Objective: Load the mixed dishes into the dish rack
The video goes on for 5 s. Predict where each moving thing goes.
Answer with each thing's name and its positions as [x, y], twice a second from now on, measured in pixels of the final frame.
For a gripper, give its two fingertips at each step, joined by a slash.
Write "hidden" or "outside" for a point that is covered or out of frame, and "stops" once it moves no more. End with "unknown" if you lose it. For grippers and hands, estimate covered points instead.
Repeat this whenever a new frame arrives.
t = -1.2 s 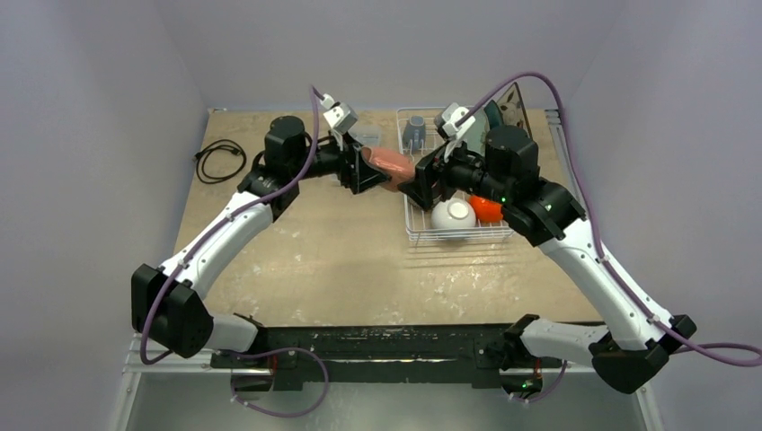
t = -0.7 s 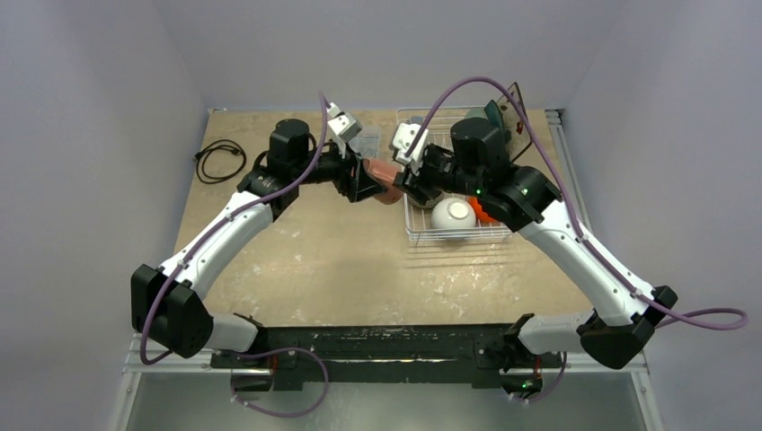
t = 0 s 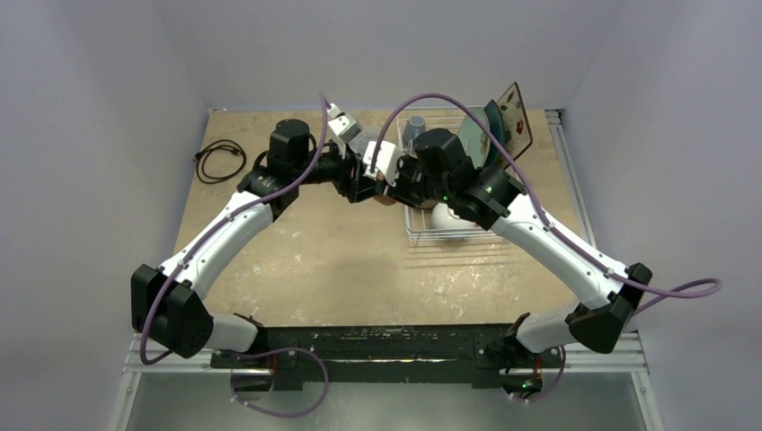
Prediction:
pink mug: [380, 185] [380, 185] [381, 181] [419, 136] [449, 132] [448, 119] [445, 111] [444, 116] [444, 119] [440, 121] [435, 125]
left gripper: [381, 193]/[375, 171] [381, 193]/[374, 171] [378, 190]/[369, 168] [344, 146]/[317, 126] [323, 167]/[310, 149] [326, 168]/[312, 152] [329, 169]/[313, 155] stops
right gripper: [383, 193]/[387, 177] [382, 193]/[386, 177] [388, 193]/[390, 179] [427, 145]/[431, 134] [441, 138]/[452, 135] [443, 129]/[453, 126] [443, 124]/[453, 119] [444, 129]/[452, 124] [444, 131]/[452, 126] [440, 127]/[448, 121] [435, 129]/[439, 116]

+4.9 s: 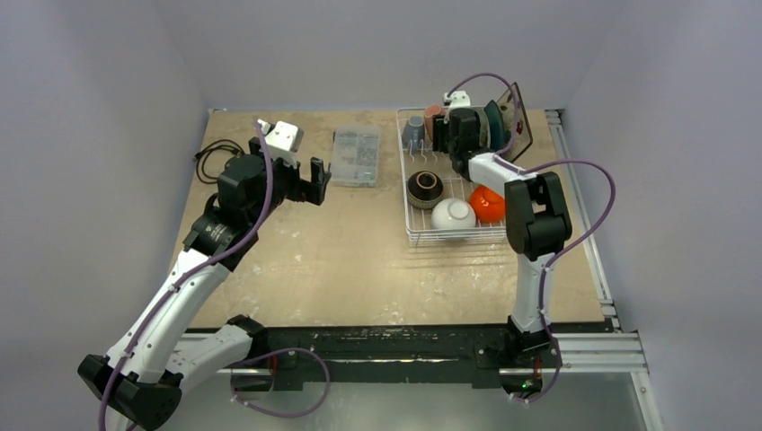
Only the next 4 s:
left gripper: [330, 173]/[316, 157] [331, 173]/[316, 158] [331, 173]/[316, 158] [332, 174]/[317, 158] [334, 175]/[318, 158] [320, 172]/[297, 163] [291, 167]/[252, 174] [265, 171]/[214, 158] [260, 174]/[207, 162]
right gripper: [435, 129]/[438, 117] [437, 130]/[442, 114] [439, 132]/[445, 111] [441, 135]/[448, 109] [442, 140]/[448, 110] [460, 139]/[477, 113] [500, 149]/[545, 136] [536, 148]/[587, 146] [545, 149]/[595, 151]

